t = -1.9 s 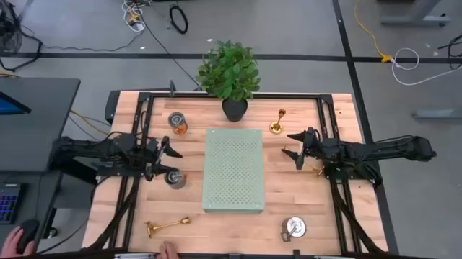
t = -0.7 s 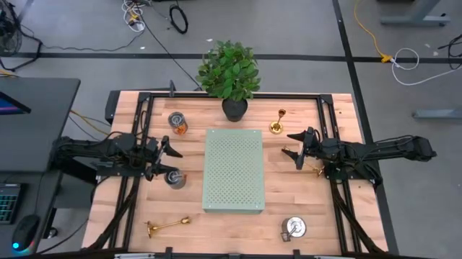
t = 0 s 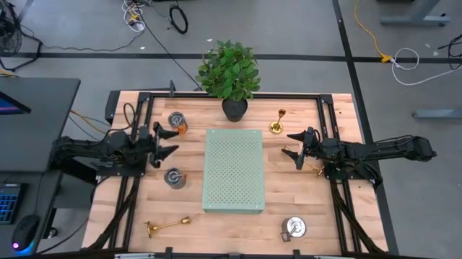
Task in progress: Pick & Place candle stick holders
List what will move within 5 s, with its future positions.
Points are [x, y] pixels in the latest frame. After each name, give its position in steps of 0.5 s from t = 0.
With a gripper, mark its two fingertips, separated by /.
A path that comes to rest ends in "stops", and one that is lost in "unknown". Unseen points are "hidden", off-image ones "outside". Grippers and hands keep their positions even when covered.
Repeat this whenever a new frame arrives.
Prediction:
robot's left gripper: [180, 134]/[180, 146] [175, 123]/[179, 133] [164, 107]/[173, 114] [157, 89]/[169, 93] [165, 102]/[176, 106] [166, 103]/[177, 107] [173, 106]/[181, 111] [173, 104]/[182, 109] [171, 105]/[183, 112] [171, 109]/[183, 117] [168, 115]/[179, 125]

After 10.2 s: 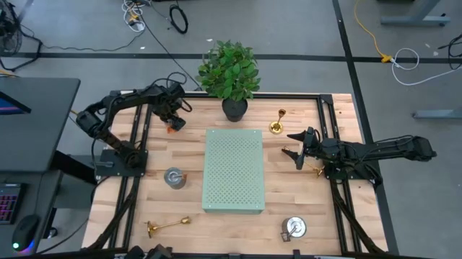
grey candle with orange tag: [173, 121] [173, 121] [174, 119] [174, 119] [172, 118] [169, 119] [180, 140] [202, 159] [213, 162] stops
robot's left gripper: [165, 118]/[176, 128] [165, 118]/[177, 127] [167, 116]/[180, 124] [168, 117]/[179, 124] [163, 118]/[174, 126] [163, 111]/[174, 122] [166, 135]/[175, 147] [197, 152]/[202, 169] [211, 150]/[214, 168] [211, 145]/[215, 162] [213, 156]/[215, 173]

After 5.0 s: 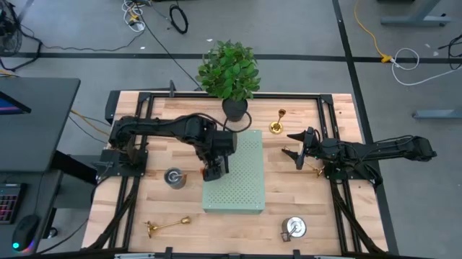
robot's left gripper: [213, 156]/[215, 173] [213, 159]/[214, 177] [213, 158]/[215, 177] [213, 158]/[215, 177] [214, 158]/[215, 178] [215, 155]/[216, 175] [214, 155]/[215, 175] [213, 155]/[213, 175] [213, 154]/[213, 175] [209, 152]/[210, 173] [181, 153]/[184, 173]

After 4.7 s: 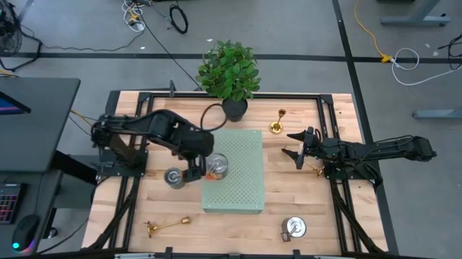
robot's left gripper: [198, 150]/[200, 171] [171, 155]/[175, 175] [168, 161]/[170, 180] [172, 164]/[173, 182] [173, 167]/[173, 184] [172, 166]/[173, 183] [172, 168]/[173, 186] stops

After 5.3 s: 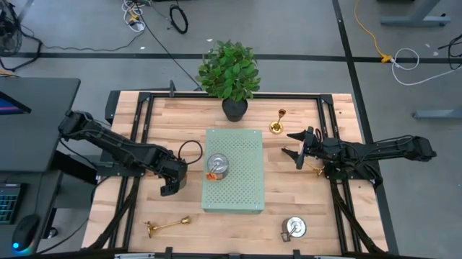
grey candle with brown tag: [175, 178] [175, 178] [176, 176] [177, 176] [177, 176] [179, 169] [180, 160] [182, 150] [194, 141] [207, 136] [214, 133]
robot's left gripper: [173, 170]/[174, 187] [173, 170]/[174, 187] [174, 167]/[176, 185] [175, 167]/[177, 184] [176, 168]/[178, 184] [176, 167]/[178, 183] [174, 156]/[176, 173] [178, 139]/[180, 157] [190, 130]/[190, 148] [203, 124]/[203, 142] [210, 119]/[212, 137]

